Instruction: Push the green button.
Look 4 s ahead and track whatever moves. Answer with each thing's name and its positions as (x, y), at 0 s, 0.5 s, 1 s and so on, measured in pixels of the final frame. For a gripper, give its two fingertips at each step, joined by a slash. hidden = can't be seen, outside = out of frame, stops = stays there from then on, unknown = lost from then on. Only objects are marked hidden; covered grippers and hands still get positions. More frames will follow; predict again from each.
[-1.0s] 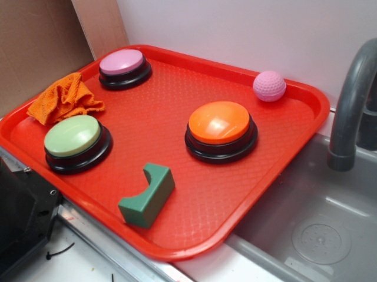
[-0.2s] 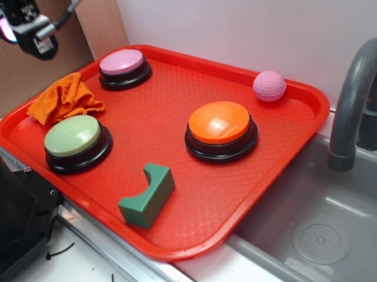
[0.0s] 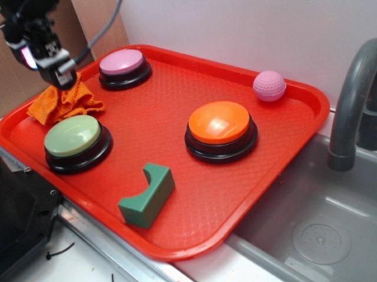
robot's right gripper: (46, 61)/(68, 76) (70, 104)/(90, 124) (82, 115)/(102, 135) (85, 119)/(105, 140) (71, 104)/(92, 123) (65, 85)/(87, 102) (62, 70)/(86, 86) (54, 63)/(78, 78) (45, 51)/(71, 67)

